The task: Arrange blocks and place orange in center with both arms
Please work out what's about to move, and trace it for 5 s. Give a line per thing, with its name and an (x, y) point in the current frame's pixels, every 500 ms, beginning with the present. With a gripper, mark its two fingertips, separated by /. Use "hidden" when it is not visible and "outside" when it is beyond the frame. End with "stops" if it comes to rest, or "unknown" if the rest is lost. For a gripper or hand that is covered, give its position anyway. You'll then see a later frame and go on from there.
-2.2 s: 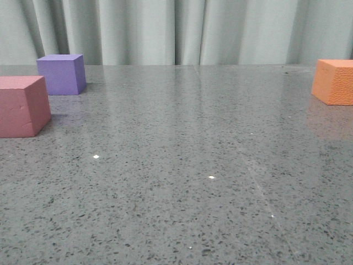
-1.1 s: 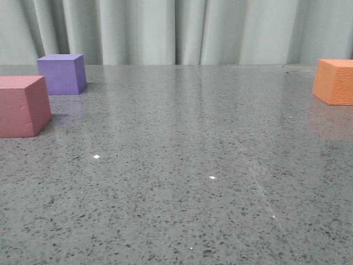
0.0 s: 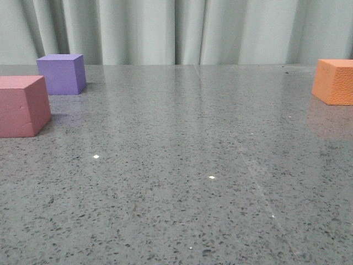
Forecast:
orange foam block: (339, 82) (339, 82) (339, 82) (339, 82) (339, 82) (339, 82) (339, 81) (308, 73) (256, 60) (227, 63) (214, 77)
robot's right gripper: outside outside outside (335, 26)/outside (326, 57)/outside (321, 76)/outside (325, 76)/outside (324, 37)/outside (244, 22)/(276, 27) (204, 71)/(236, 74) (192, 77)/(222, 81)

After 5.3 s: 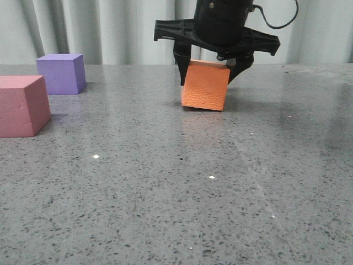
robot's right gripper: (192, 76)/(222, 80) (189, 62)/(229, 65) outside (349, 5)/outside outside outside outside outside outside outside outside

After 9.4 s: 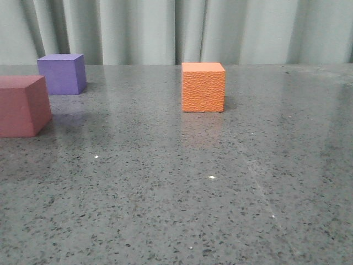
orange foam block: (203, 87) (203, 87) (203, 87) (203, 87) (203, 87) (198, 85) (172, 69) (116, 31) (64, 3) (25, 15) (30, 30)
robot's left gripper: outside outside (182, 34)/(227, 32) (188, 56)/(232, 54) (180, 66)/(223, 65) (182, 84)/(220, 85) (179, 60)/(204, 61) outside outside outside/(32, 10) (18, 29)/(48, 30)

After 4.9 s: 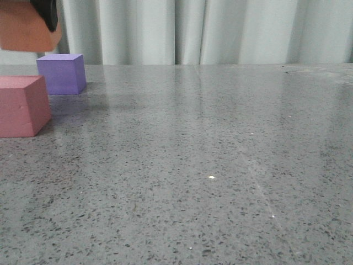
orange foam block: (29, 26) (36, 45) (44, 64) (47, 77) (44, 83) (45, 87) (45, 86) (42, 86) (39, 86) stops
robot's left gripper: (17, 18)/(47, 20) (26, 41)/(54, 42) (37, 57)/(63, 59) (41, 68)/(66, 69) (37, 82)/(62, 84) (39, 82)/(65, 84) (36, 79)/(68, 82) (30, 76)/(62, 82) (23, 76)/(67, 84) (21, 51)/(68, 56) outside

